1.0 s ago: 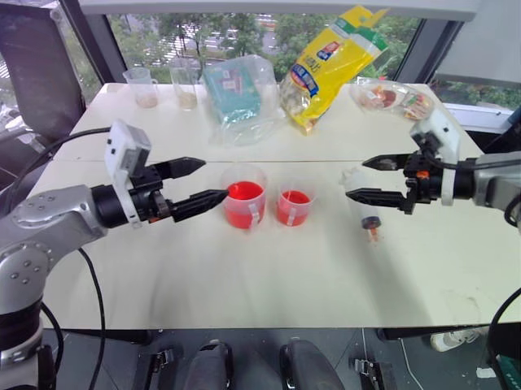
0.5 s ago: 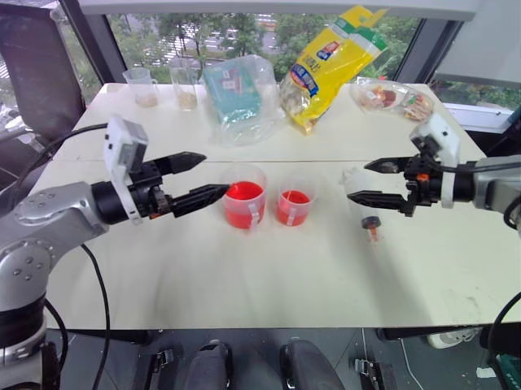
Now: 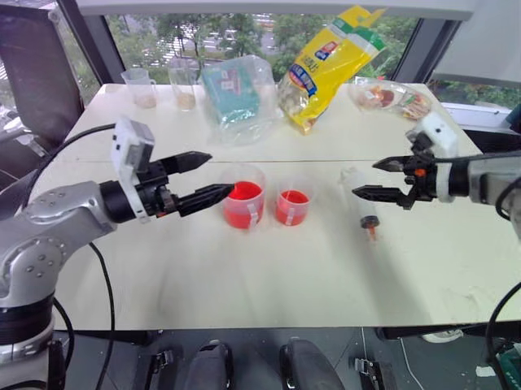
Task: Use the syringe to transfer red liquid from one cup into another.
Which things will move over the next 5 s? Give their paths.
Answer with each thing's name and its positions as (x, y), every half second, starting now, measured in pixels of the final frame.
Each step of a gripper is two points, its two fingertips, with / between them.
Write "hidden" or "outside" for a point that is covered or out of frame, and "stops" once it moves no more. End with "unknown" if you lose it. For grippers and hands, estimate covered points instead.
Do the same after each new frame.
large clear plastic syringe: (361, 200) (361, 200) (361, 200) (343, 171) (265, 83) (250, 126) (235, 168) (236, 169) (236, 170) (234, 167) (233, 163)
left gripper: (212, 156)/(235, 187) (218, 153)/(242, 184) (217, 161)/(241, 192) (205, 152)/(229, 183) (188, 128)/(212, 157) (200, 127)/(223, 155) (212, 125)/(234, 154) (225, 130)/(239, 147) (235, 131)/(241, 136) (234, 123)/(239, 126) (231, 115)/(236, 118)
right gripper: (352, 191)/(372, 166) (347, 193)/(373, 182) (340, 198)/(364, 188) (325, 167)/(345, 160) (246, 77)/(277, 74) (233, 122)/(260, 114) (219, 167)/(243, 154) stops

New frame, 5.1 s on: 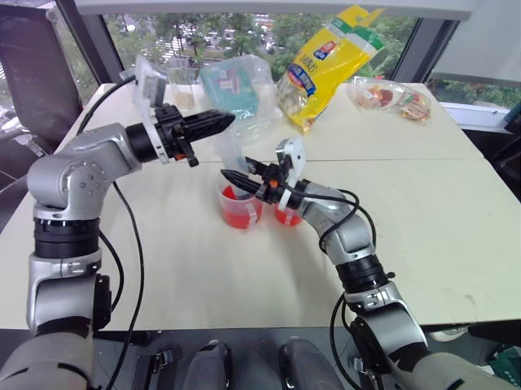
large clear plastic syringe: (233, 163) (232, 161) (263, 122) (296, 90) (294, 123) (295, 138) (297, 141) (296, 144) (295, 143) (299, 138) (304, 132)
left gripper: (230, 114)/(235, 117) (227, 111)/(238, 123) (210, 113)/(231, 134) (209, 112)/(231, 135) (260, 96)/(281, 120) (290, 91)/(305, 110) (301, 94)/(308, 100) (303, 102)/(307, 105) (302, 110)/(307, 113) (301, 110)/(310, 119) (262, 100)/(282, 123)
right gripper: (221, 171)/(244, 157) (220, 171)/(243, 157) (247, 132)/(274, 123) (277, 101)/(306, 95) (277, 133)/(304, 125) (279, 147)/(304, 139) (281, 149)/(306, 140) (280, 150)/(305, 142) (277, 148)/(304, 139) (281, 144)/(308, 135) (285, 135)/(314, 126)

